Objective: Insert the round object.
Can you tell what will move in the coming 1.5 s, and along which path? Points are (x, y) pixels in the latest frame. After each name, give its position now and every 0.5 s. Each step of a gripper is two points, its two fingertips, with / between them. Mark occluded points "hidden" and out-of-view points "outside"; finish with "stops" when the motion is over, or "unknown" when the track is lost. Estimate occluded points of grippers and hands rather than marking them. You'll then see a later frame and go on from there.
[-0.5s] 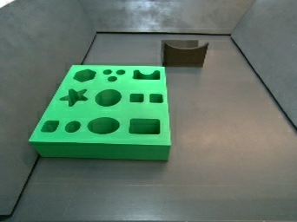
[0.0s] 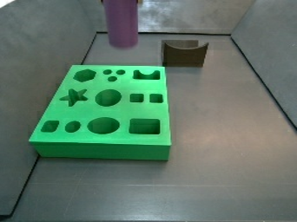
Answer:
purple cylinder: (122, 15) (120, 55) (104, 74) (105, 92)
robot gripper: (103, 4)/(140, 4) (102, 51)/(137, 52) (86, 70)/(119, 73) (90, 90)/(120, 92)

